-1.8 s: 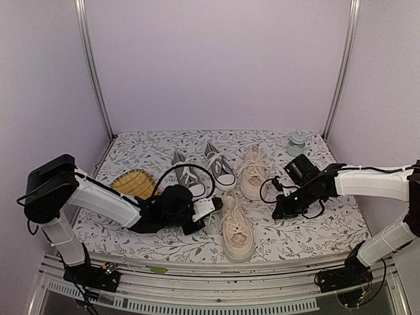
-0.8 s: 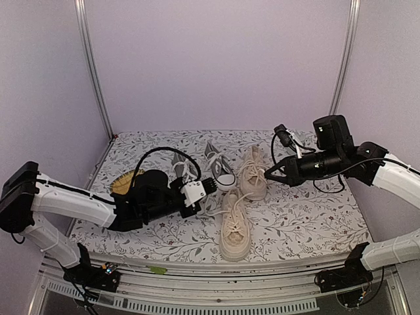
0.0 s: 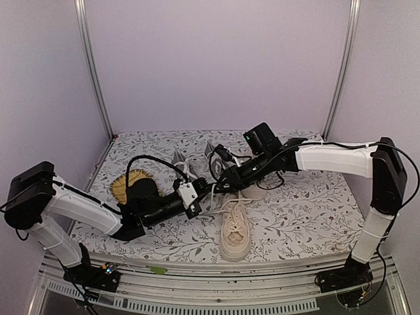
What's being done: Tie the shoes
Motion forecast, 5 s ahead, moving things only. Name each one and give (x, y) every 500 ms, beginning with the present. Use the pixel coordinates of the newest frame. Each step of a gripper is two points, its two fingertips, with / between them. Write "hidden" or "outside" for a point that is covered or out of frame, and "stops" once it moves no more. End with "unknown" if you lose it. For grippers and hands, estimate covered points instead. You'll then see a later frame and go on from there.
robot's left gripper: (216, 186)/(216, 186) (224, 170)/(224, 170) (229, 168)/(229, 168) (230, 170)/(230, 171) (213, 182)/(219, 195) (223, 198)/(226, 218) (225, 198)/(227, 206) (226, 202)/(226, 203) (225, 201)/(225, 201) (225, 201)/(226, 202) (229, 203)/(229, 203)
robot's right gripper: (214, 190)/(220, 188) (233, 175)/(237, 164) (227, 181)/(228, 171) (226, 176)/(226, 176) (236, 177)/(236, 177) (237, 177)/(237, 177) (237, 177)/(237, 177) (236, 178)/(236, 178) (234, 184)/(234, 184) (234, 205)/(234, 205) (237, 210)/(241, 207)

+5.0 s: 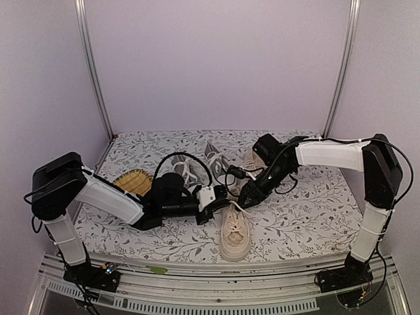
cream shoelace: (235, 215) (236, 211) (234, 212) (234, 211) (234, 211) (234, 210) (235, 210) (236, 209) (239, 205) (237, 207) (235, 211)
robot's left gripper: (229, 203)/(229, 203) (228, 200)/(228, 200) (228, 198)/(228, 198) (227, 198)/(227, 198) (226, 198)/(226, 199) (225, 199)/(229, 208) (212, 204)/(214, 220) (219, 213)/(220, 220) (208, 210)/(208, 210) (177, 204)/(177, 204) (159, 200)/(159, 200)
robot's right gripper: (237, 209)/(241, 207) (250, 186)/(256, 183) (238, 211)/(241, 209) (235, 205)/(240, 203) (234, 204)/(235, 204) (244, 216)/(244, 216) (259, 214)/(259, 214) (261, 209)/(261, 209) (283, 194)/(283, 194) (309, 198)/(309, 198) (318, 209)/(318, 209)

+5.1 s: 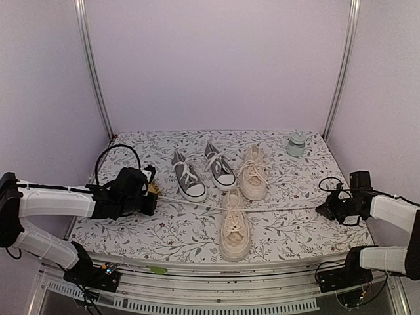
robot's left gripper: (154, 199)/(154, 199) (149, 199)/(149, 199) (161, 200)/(162, 200) (207, 169)/(207, 169) (216, 164)/(216, 164) (215, 162)/(215, 162) (213, 161)/(213, 161) (225, 224)/(225, 225) (228, 221)/(227, 238) (229, 185)/(229, 196) (234, 184)/(234, 193)
robot's right gripper: (318, 209)/(318, 209) (320, 216)/(320, 216) (314, 212)/(314, 212) (266, 232)/(268, 232) (238, 192)/(246, 185) (226, 196)/(228, 186) (227, 195)/(227, 195) (234, 191)/(234, 191) (237, 192)/(237, 192) (234, 191)/(234, 191) (233, 190)/(233, 190)

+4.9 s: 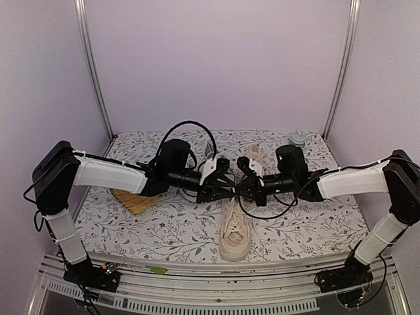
robot's left gripper: (234, 185)/(233, 195) (234, 186)/(234, 190) (231, 191)/(231, 192) (230, 190)/(230, 190) (229, 189)/(229, 189) (229, 192)/(229, 192) (229, 195)/(229, 196) (226, 195)/(226, 195) (226, 192)/(226, 192) (226, 189)/(226, 189) (226, 188)/(226, 188)
robot's right gripper: (233, 190)/(233, 190) (233, 190)/(233, 190) (236, 193)/(237, 188) (254, 218)/(265, 212) (264, 239)/(265, 238) (276, 216)/(276, 216) (230, 151)/(230, 151) (207, 166)/(207, 166) (217, 161)/(222, 157) (235, 190)/(237, 183) (225, 195)/(226, 190)

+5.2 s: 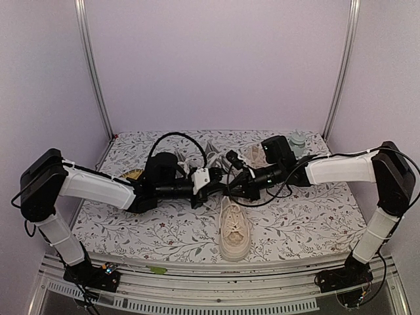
robot's left gripper: (226, 188)/(226, 188) (209, 173)/(216, 182) (190, 194)/(201, 196) (198, 202)/(204, 203) (197, 198)/(204, 198) (198, 191)/(205, 190) (201, 193)/(201, 193) (195, 194)/(195, 194) (214, 186)/(214, 186) (240, 208)/(240, 208) (234, 228)/(234, 228)
robot's right gripper: (224, 193)/(224, 192) (226, 195)/(226, 195) (227, 196)/(227, 196) (226, 197)/(226, 197) (226, 197)/(226, 197) (226, 197)/(226, 197) (227, 196)/(227, 196) (228, 196)/(228, 196) (228, 196)/(228, 196) (230, 195)/(230, 195) (232, 198)/(232, 198)

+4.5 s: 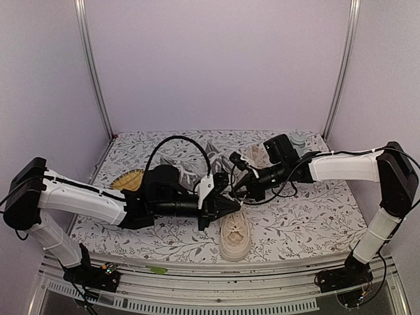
robot's left gripper: (240, 208)/(240, 208) (234, 228)/(234, 228) (251, 236)/(251, 236) (270, 226)/(270, 226) (286, 227)/(285, 244) (255, 201)/(255, 214) (220, 195)/(224, 209) (228, 197)/(230, 207) (231, 197)/(232, 204) (232, 200)/(232, 201) (232, 201)/(232, 201)
robot's right gripper: (230, 195)/(230, 195) (232, 198)/(232, 198) (232, 197)/(232, 197) (232, 197)/(232, 197) (233, 197)/(233, 197) (233, 199)/(233, 198) (229, 195)/(229, 195) (228, 195)/(229, 194) (228, 195)/(228, 194) (228, 197)/(229, 191) (241, 195)/(243, 193)

